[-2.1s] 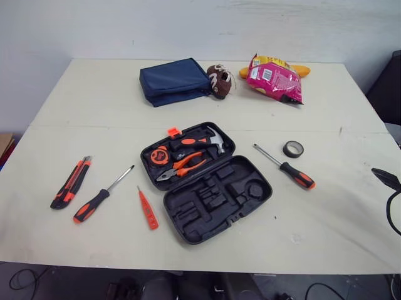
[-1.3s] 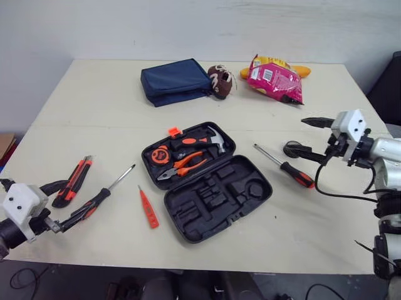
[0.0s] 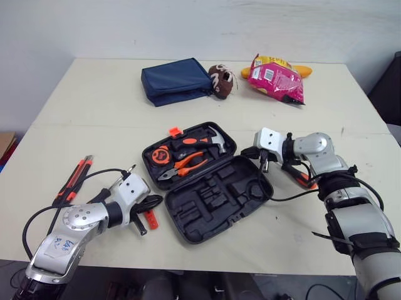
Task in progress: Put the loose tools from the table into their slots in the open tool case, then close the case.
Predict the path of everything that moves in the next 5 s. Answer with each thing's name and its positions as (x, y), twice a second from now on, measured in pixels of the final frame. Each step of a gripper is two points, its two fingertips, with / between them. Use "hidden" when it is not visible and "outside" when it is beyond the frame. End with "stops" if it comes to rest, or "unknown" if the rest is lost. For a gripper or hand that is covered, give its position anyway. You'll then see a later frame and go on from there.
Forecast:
black plastic tool case: (207, 182) (214, 189) (222, 196) (221, 198) stops
black and orange Phillips screwdriver: (101, 197) (104, 196) (107, 194) (108, 193) (108, 193) (104, 197) (104, 196) (106, 195) (108, 193) (110, 189) (146, 187)
left gripper: (162, 197)/(163, 199) (169, 193)/(170, 196) (176, 190)/(177, 193) (174, 186)/(175, 190) (85, 172)/(96, 181) outside outside outside (96, 192)/(116, 210) (104, 188)/(118, 201) (138, 187)/(142, 194)
right gripper: (241, 152)/(241, 154) (250, 167)/(250, 170) (259, 183)/(259, 186) (260, 189)/(261, 192) (322, 178)/(318, 191) (382, 192)/(381, 196) (358, 187)/(358, 200) (314, 175)/(313, 203) (269, 163)/(268, 206) (276, 171)/(273, 211) (280, 171)/(276, 208)

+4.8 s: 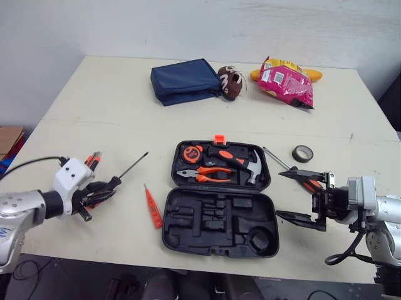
black plastic tool case: (220, 199) (220, 199) (220, 199) (221, 197) (223, 191) (223, 191) (223, 191) (223, 191) (225, 191) (223, 191) (221, 191)
black and orange Phillips screwdriver: (113, 183) (197, 193) (207, 199) (206, 197) (212, 189) (212, 189) (213, 189) (214, 189) (215, 190) (213, 190) (211, 190)
left gripper: (110, 184)/(116, 191) (181, 191)/(182, 199) (194, 195)/(193, 203) (195, 194)/(194, 202) (208, 187)/(207, 191) (215, 185)/(215, 189) (215, 186)/(215, 190) (220, 187)/(219, 190) (211, 187)/(210, 191) (148, 186)/(147, 189) (84, 185)/(85, 187)
right gripper: (278, 173)/(274, 212) (284, 167)/(279, 202) (285, 173)/(280, 208) (288, 175)/(281, 210) (289, 175)/(283, 209) (288, 176)/(281, 211) (285, 172)/(277, 207) (285, 171)/(275, 205) (293, 174)/(283, 204) (328, 181)/(322, 202) (362, 189)/(360, 199)

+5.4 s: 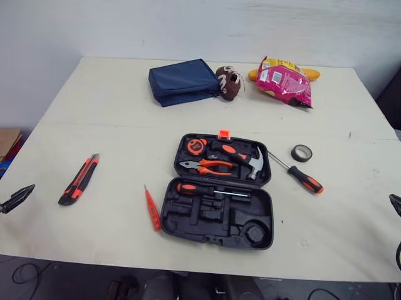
black and orange flathead screwdriver: (296, 172) (294, 171) (292, 170) (293, 167) (289, 155) (247, 189) (233, 198) (232, 199) stops
left gripper: (34, 184)/(35, 186) (93, 172)/(99, 188) (153, 159)/(162, 191) (176, 159)/(182, 196) (175, 161)/(179, 197) (170, 179)/(172, 221) (165, 191)/(166, 232) stops
right gripper: (390, 195)/(390, 197) (353, 184)/(347, 192) (317, 173)/(304, 187) (310, 174)/(300, 183) (302, 163)/(294, 172) (268, 186)/(264, 203) (255, 193)/(252, 212) (254, 195)/(251, 213) (254, 197)/(251, 213) (261, 192)/(256, 216) (255, 191)/(250, 214)

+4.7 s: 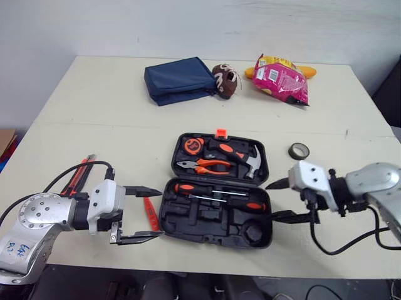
orange voltage tester pen: (150, 210) (150, 210) (150, 210) (150, 210) (150, 210) (148, 211) (149, 211) (151, 210) (151, 210) (149, 206) (146, 199)
left gripper: (163, 193)/(165, 232) (165, 191)/(167, 230) (167, 188)/(169, 227) (164, 187)/(169, 224) (53, 179)/(75, 202) outside outside (73, 200)/(100, 213) (123, 210)/(148, 228) (134, 212)/(160, 229) (125, 204)/(153, 215)
right gripper: (265, 188)/(259, 217) (248, 192)/(244, 211) (230, 196)/(229, 204) (223, 196)/(223, 200) (323, 166)/(308, 188) (374, 183)/(371, 189) (344, 174)/(341, 189) (299, 156)/(290, 186) (286, 159)/(280, 191) (279, 157)/(272, 189) (276, 154)/(269, 187)

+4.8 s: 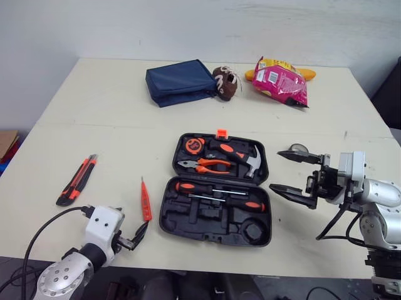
orange voltage tester pen: (145, 201) (148, 197) (148, 197) (147, 195) (149, 194) (152, 194) (146, 192) (156, 190) (173, 193) (186, 199) (196, 204)
left gripper: (122, 208)/(148, 221) (130, 199)/(159, 207) (136, 190)/(160, 202) (136, 185)/(156, 199) (134, 183)/(155, 200) (143, 178)/(160, 195) (141, 187)/(153, 194) (154, 188)/(158, 195) (171, 188)/(171, 199) (183, 194)/(181, 204) (192, 198)/(190, 208)
right gripper: (277, 152)/(269, 186) (276, 157)/(269, 190) (275, 157)/(268, 190) (274, 158)/(268, 190) (270, 160)/(265, 194) (266, 164)/(261, 203) (264, 160)/(258, 200) (269, 161)/(263, 200) (276, 169)/(271, 208) (282, 178)/(276, 217) (286, 184)/(280, 224)

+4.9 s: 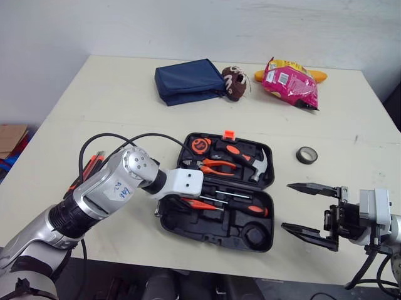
left gripper: (192, 199)/(190, 208) (195, 197)/(192, 210) (199, 196)/(194, 212) (204, 189)/(203, 196) (203, 196)/(203, 199) (201, 195)/(201, 198) (199, 191)/(199, 194) (89, 183)/(91, 189) (5, 177)/(14, 186) (33, 181)/(60, 190) (70, 177)/(93, 183)
right gripper: (286, 185)/(281, 225) (284, 181)/(278, 220) (281, 178)/(275, 215) (282, 181)/(276, 217) (284, 183)/(277, 219) (293, 183)/(285, 218) (304, 182)/(293, 216) (350, 196)/(345, 212) (378, 197)/(374, 204) (332, 158)/(314, 189) (290, 167)/(278, 204)

